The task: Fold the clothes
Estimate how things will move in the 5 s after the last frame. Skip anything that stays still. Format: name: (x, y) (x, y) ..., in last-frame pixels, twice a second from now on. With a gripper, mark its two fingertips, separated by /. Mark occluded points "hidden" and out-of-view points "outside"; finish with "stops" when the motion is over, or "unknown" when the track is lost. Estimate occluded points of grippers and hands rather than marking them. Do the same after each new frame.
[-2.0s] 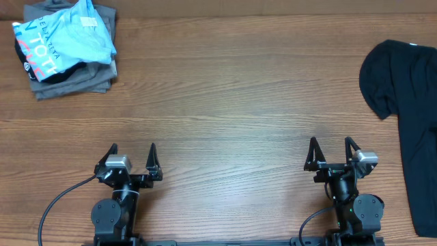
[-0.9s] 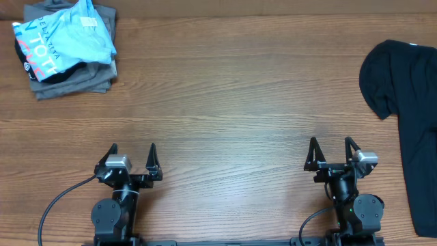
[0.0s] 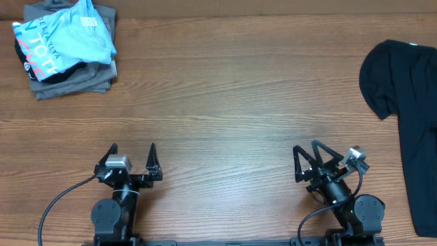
black T-shirt: (421, 116) (421, 116) (421, 116) (421, 116) (421, 116) (421, 116) (420, 116) (419, 116) (374, 103) (314, 94) (273, 96)
robot's right gripper: (295, 148)/(313, 143) (302, 149)/(322, 134) (335, 71)/(370, 82) (353, 55)/(387, 68) (369, 79)/(396, 93) (361, 87)/(385, 99) (361, 92)/(378, 100) (370, 96)/(370, 96) (316, 82)/(317, 82) (200, 111)/(201, 111) (199, 88)/(227, 88)

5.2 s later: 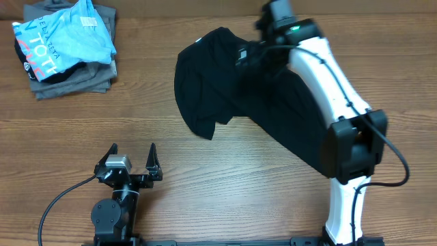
robot's left gripper: (116, 145)/(151, 144) (116, 145)/(151, 144) (116, 145)/(151, 144) (116, 145)/(151, 144) (114, 145)/(149, 142) (136, 141)/(168, 148) (142, 132)/(177, 132) (188, 125)/(219, 132) (196, 126)/(226, 135) (198, 126)/(223, 135) (197, 127)/(221, 135)
robot's right gripper: (237, 64)/(267, 67) (282, 75)/(311, 84) (300, 80)/(335, 91) (312, 118)/(348, 133) (293, 135)/(323, 149) (290, 129)/(320, 143) (287, 129)/(315, 144) (286, 130)/(315, 144) (286, 129)/(315, 143) (291, 135)/(321, 149) (291, 136)/(321, 150)

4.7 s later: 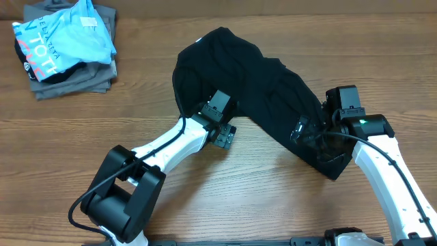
black T-shirt: (254, 98) (254, 98) (253, 98) (247, 102) (235, 110) stops
robot's left gripper: (199, 125)/(224, 134) (201, 128)/(218, 134) (203, 131)/(203, 132) (175, 126)/(175, 126) (143, 130)/(144, 130) (143, 129)/(144, 129) (144, 128)/(144, 128) stops
robot's right gripper: (291, 135)/(321, 149) (291, 136)/(321, 150) (292, 138)/(322, 152) (292, 138)/(322, 152) (287, 146)/(316, 160) (282, 155)/(310, 166) (267, 174)/(296, 187) (280, 167)/(310, 182) (293, 156)/(320, 173) (298, 160)/(314, 170) (297, 161)/(321, 175)

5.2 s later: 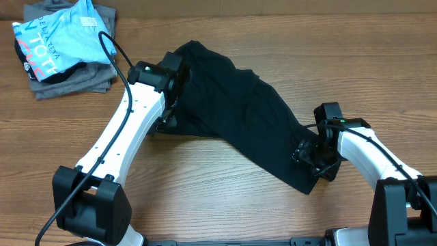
black T-shirt: (234, 113) (234, 113) (235, 113) (236, 114) (233, 112) (218, 128) (199, 152) stops
robot's left gripper: (145, 126)/(146, 126) (145, 126)/(146, 126) (145, 127)/(146, 127) (145, 127)/(145, 127) (139, 131)/(139, 131) (104, 133)/(104, 133) (110, 109)/(111, 109) (138, 112)/(138, 112) (136, 117)/(136, 117) stops
robot's right gripper: (297, 162)/(319, 175) (296, 163)/(317, 176) (295, 162)/(317, 176) (309, 172)/(309, 173) (316, 154)/(317, 154) (330, 114)/(333, 116) (327, 79)/(333, 83) (297, 128)/(313, 134) (267, 174)/(283, 178) (260, 177)/(280, 182) (258, 174)/(278, 179)

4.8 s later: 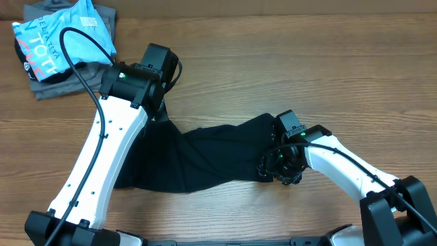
black T-shirt: (198, 153) (198, 153) (199, 154) (197, 153) (192, 153) (178, 166) (194, 183) (209, 140) (199, 133) (222, 115) (231, 37)
robot's left gripper: (135, 118)/(135, 118) (135, 118)/(135, 118) (135, 118)/(135, 118) (132, 114)/(132, 114) (83, 139)/(83, 139) outside outside (43, 75)/(44, 75) (33, 126)/(33, 126) (112, 27)/(112, 27) outside
robot's right gripper: (258, 174)/(278, 179) (259, 176)/(278, 182) (268, 179)/(269, 179) (280, 152)/(280, 152) (326, 111)/(326, 111) (399, 102)/(399, 102) (429, 105)/(429, 105) (402, 64)/(402, 64) (421, 86)/(421, 86) (357, 21)/(357, 21) outside

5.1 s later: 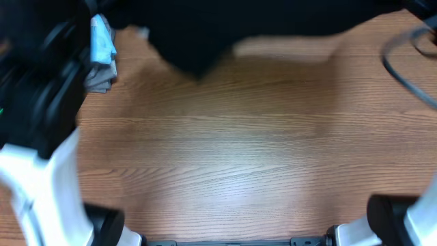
black T-shirt: (229, 15) (222, 63) (231, 75) (238, 93) (244, 111) (245, 122) stops
robot's left gripper: outside (131, 53)/(131, 53) (140, 100)/(140, 100) (149, 145)/(149, 145) (152, 181)/(153, 181) (150, 182)/(151, 182) (165, 148)/(166, 148) (169, 140)/(169, 140) (173, 128)/(173, 128) (175, 122)/(175, 122) (183, 114)/(184, 114)
robot's right gripper: outside (362, 59)/(362, 59) (348, 99)/(348, 99) (347, 136)/(347, 136) (354, 159)/(354, 159) (356, 163)/(357, 163) (351, 161)/(351, 161) (360, 160)/(361, 161) (363, 162)/(364, 163) (358, 163)/(360, 165) (355, 157)/(357, 159)

